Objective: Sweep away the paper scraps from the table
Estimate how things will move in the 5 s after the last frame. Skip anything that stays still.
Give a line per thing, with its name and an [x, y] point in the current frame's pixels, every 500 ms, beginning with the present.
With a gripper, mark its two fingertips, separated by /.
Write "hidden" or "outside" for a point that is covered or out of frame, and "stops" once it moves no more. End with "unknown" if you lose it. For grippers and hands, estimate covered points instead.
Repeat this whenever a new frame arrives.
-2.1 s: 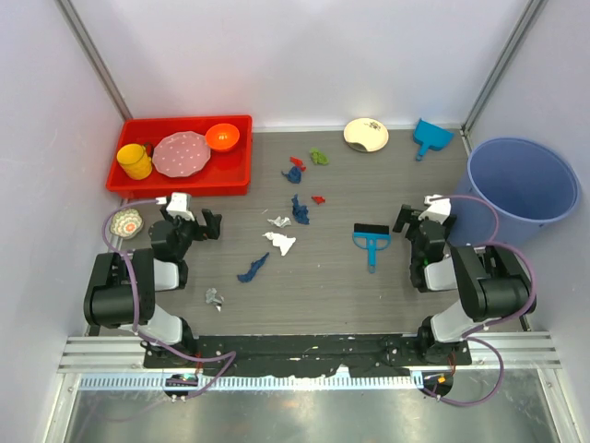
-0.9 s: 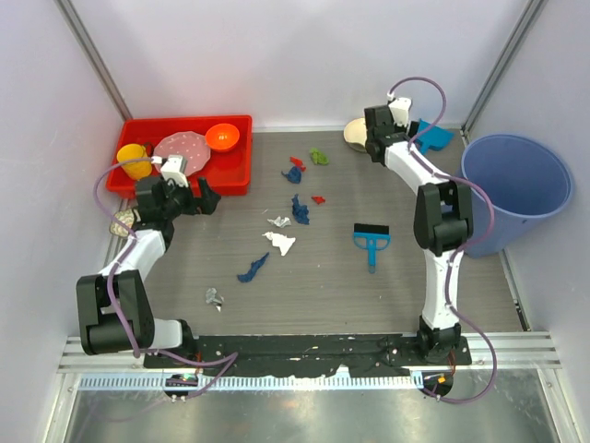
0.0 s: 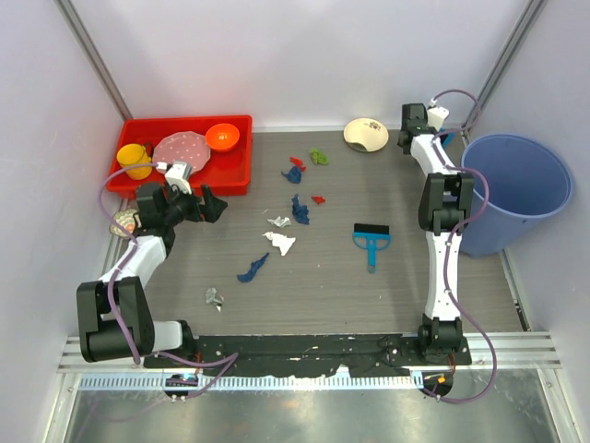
blue dustpan: [431, 138] hidden [420, 142] [364, 174] [323, 247] [325, 255] [328, 262] [329, 268] stops
blue hand brush: [372, 243] [372, 243] [372, 243] [372, 243] [372, 243] [372, 243] [372, 243] [372, 243] [372, 233] [338, 219] [308, 218]
robot's left gripper: [200, 198]/[225, 203] [203, 198]/[227, 202] [202, 198]/[226, 202] [195, 192]/[222, 198] [192, 190]/[219, 196] [192, 190]/[219, 196] [192, 190]/[219, 196] [193, 190]/[220, 196] [196, 191]/[222, 198] [244, 183]/[260, 210] [274, 195]/[268, 233]
robot's right gripper: [413, 148]/[432, 158] [426, 158]/[427, 159] [405, 168]/[408, 170] [374, 192]/[378, 193] [343, 274]/[348, 272] [344, 301]/[355, 296] [347, 253]/[371, 250] [368, 261]/[390, 262] [374, 261]/[377, 261] [351, 230]/[355, 230] [311, 237]/[315, 237]

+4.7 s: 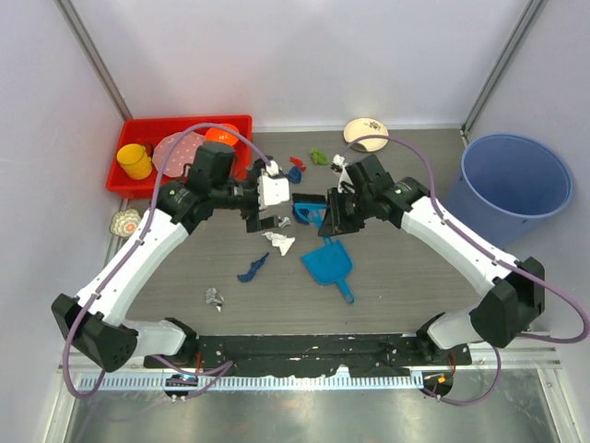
blue hand brush: [314, 214] [303, 221] [297, 224] [285, 208] [279, 199] [281, 200] [283, 199] [288, 199] [294, 206] [301, 218] [307, 211]
large blue bucket: [505, 192] [505, 192] [505, 192] [505, 192] [505, 192] [491, 192] [431, 161] [411, 150] stops
robot's left gripper: [277, 181]/[281, 219] [277, 200]/[267, 237] [274, 222]/[273, 224] [265, 217]/[266, 219] [260, 213]/[261, 215] [264, 214]/[265, 216] [266, 212]/[267, 214] [268, 211]/[269, 213] [278, 214]/[279, 216] [284, 230]/[285, 232] [286, 229]/[286, 231]
robot's right gripper: [323, 234]/[327, 233] [303, 241]/[307, 241] [298, 243]/[301, 243] [337, 162]/[368, 160] [445, 161]/[480, 167] [447, 168]/[449, 168] [381, 141]/[383, 141] [356, 148]/[380, 140] [344, 154]/[367, 131] [321, 200]/[326, 176] [308, 211]/[308, 199]

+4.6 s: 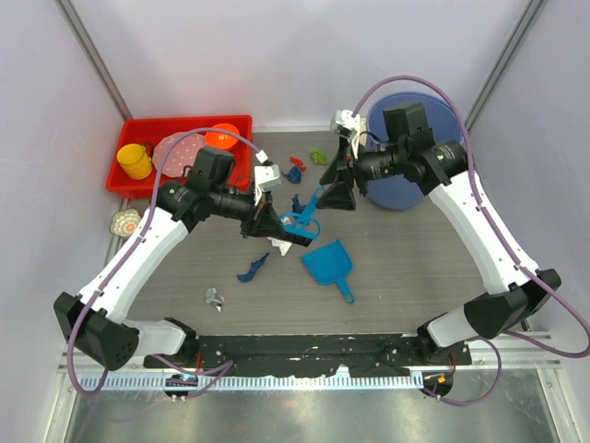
blue hand brush: [302, 220] [309, 208] [315, 196] [343, 174] [363, 159] [365, 162] [367, 165] [367, 166] [368, 172] [369, 173] [371, 166]
robot's left gripper: [285, 231]/[286, 233] [286, 229]/[287, 231] [277, 204]/[290, 227] [308, 224]/[314, 253] [365, 294]/[365, 298] [368, 292]/[369, 294] [332, 293]/[332, 297] [311, 282]/[315, 300] [306, 284]/[329, 303] [307, 290]/[319, 297] [309, 289]/[311, 290]
robot's right gripper: [316, 205]/[319, 183] [308, 208]/[308, 204] [319, 189]/[320, 187] [352, 162]/[354, 162] [366, 151]/[368, 151] [367, 155]/[369, 155] [368, 157]/[370, 156] [370, 157]/[372, 156] [370, 162]/[372, 162] stops

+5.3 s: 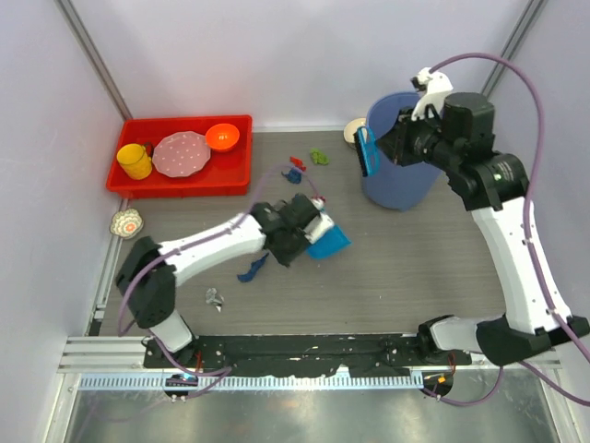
blue dustpan: [323, 239] [205, 170] [150, 194] [152, 193] [180, 226] [212, 267] [224, 282] [234, 279] [245, 265] [255, 234] [256, 202]
blue hand brush: [372, 150] [270, 209] [204, 282] [225, 282] [262, 253] [297, 233] [296, 251] [269, 258] [274, 238] [312, 203] [373, 139]
grey paper scrap: [215, 298] [215, 298] [215, 298] [233, 288] [252, 276] [265, 268] [262, 269] [248, 277] [252, 270] [262, 241] [262, 213]
long dark blue paper scrap: [253, 269] [253, 269] [253, 269] [253, 269] [265, 262] [275, 258] [272, 259] [250, 267] [249, 261] [257, 233] [257, 205]
white paper scrap: hidden [280, 243] hidden hidden hidden [279, 237] [276, 238] [256, 242] [265, 239] [276, 235] [277, 235]
robot's left gripper: [286, 258]/[288, 260] [185, 212]/[187, 212] [139, 233]/[142, 233] [140, 230]/[142, 231] [169, 240]/[171, 241] [177, 282]/[178, 285] [189, 289]/[189, 291] [199, 289]/[199, 291] [212, 280]/[213, 282] [221, 256]/[223, 258] [223, 229]/[225, 231]
robot's right gripper: [378, 143]/[381, 143] [277, 202]/[279, 201] [209, 270]/[210, 269] [223, 270]/[224, 270] [259, 248]/[261, 247] [301, 224]/[303, 224] [296, 245]/[298, 244] [254, 255]/[256, 254] [265, 236]/[267, 235] [312, 198]/[314, 197] [383, 122]/[386, 121]

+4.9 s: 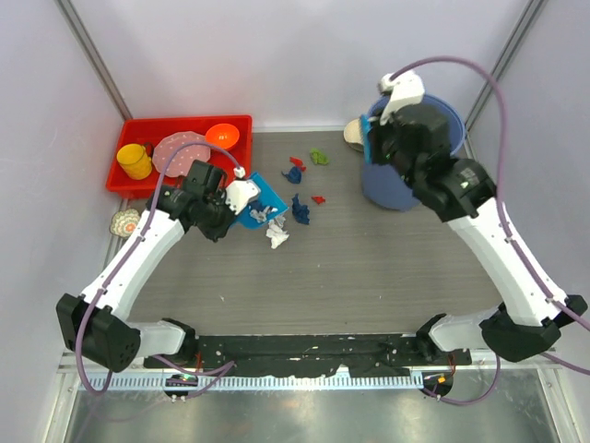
blue dustpan: [256, 203] [257, 198] [264, 186] [274, 172] [297, 158] [331, 130] [359, 117] [375, 131] [311, 138] [247, 144] [222, 236]
blue hand brush: [371, 139] [392, 137] [386, 146] [366, 162] [365, 169] [401, 149] [448, 127] [462, 125] [425, 120] [388, 114] [300, 165]
large blue bucket: [411, 150] [411, 150] [402, 157] [388, 167] [380, 174] stops
grey paper scrap: [262, 213] [262, 208] [266, 198] [272, 186] [292, 172] [319, 150] hidden hidden hidden hidden hidden
long dark blue paper scrap: [257, 206] [257, 200] [261, 191] [268, 179] [287, 167] [314, 145] hidden hidden hidden hidden hidden
robot's left gripper: [223, 232]/[224, 234] [223, 228]/[225, 229] [221, 217]/[223, 219] [229, 208]/[230, 210] [254, 187]/[256, 189] [288, 161]/[289, 163] [315, 143]/[317, 145] [341, 137]/[341, 139] [337, 117]/[337, 119] [222, 116]/[225, 118] [185, 263]/[187, 265]
robot's right gripper: [371, 135]/[374, 135] [406, 102]/[409, 101] [377, 138]/[379, 138] [367, 152]/[369, 152] [364, 169]/[366, 169] [399, 140]/[402, 140] [450, 121]/[453, 121] [471, 122]/[474, 122] [474, 122]/[478, 123] [425, 109]/[428, 109] [295, 157]/[297, 156]

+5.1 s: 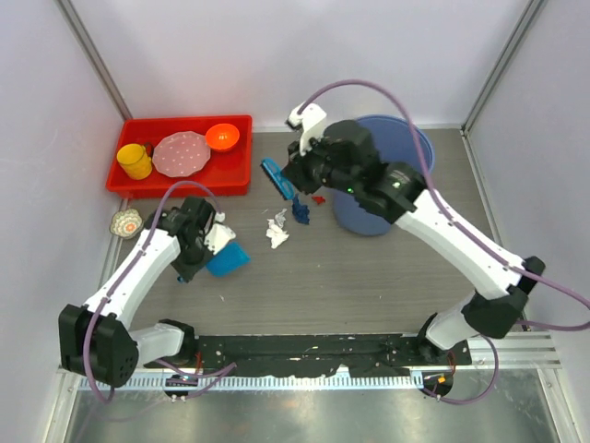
blue dustpan: [221, 258] [230, 271] [243, 267] [253, 257] [257, 250] [262, 239] [264, 196] [271, 134] [316, 105] [366, 105] [373, 104]
blue hand brush: [281, 178] [280, 198] [287, 205] [280, 225] [277, 228] [294, 185] [324, 201] [330, 261] [325, 269] [321, 269] [320, 268]
white paper scrap: [277, 235] [277, 235] [277, 235] [269, 247] [265, 251] [270, 238] [269, 195] [277, 138] [317, 125] [351, 163] hidden
small light grey paper scrap: [280, 218] [280, 218] [280, 218] [266, 235] [261, 239] [264, 227] [262, 185] [268, 130] hidden hidden hidden
robot's left gripper: [186, 276]/[188, 278] [197, 290]/[198, 291] [210, 283]/[211, 285] [221, 274]/[222, 276] [226, 271]/[227, 273] [233, 260]/[234, 261] [233, 222]/[235, 223] [243, 169]/[245, 170] [281, 142]/[283, 144] [322, 133]/[323, 135] [331, 120]/[331, 123]
robot's right gripper: [286, 171]/[288, 169] [276, 198]/[277, 196] [280, 197]/[282, 196] [275, 221]/[276, 219] [271, 222]/[273, 221] [292, 179]/[294, 178] [326, 195]/[328, 193] [332, 256]/[334, 254] [327, 263]/[328, 261] [323, 262]/[324, 260] [322, 260]/[324, 259]

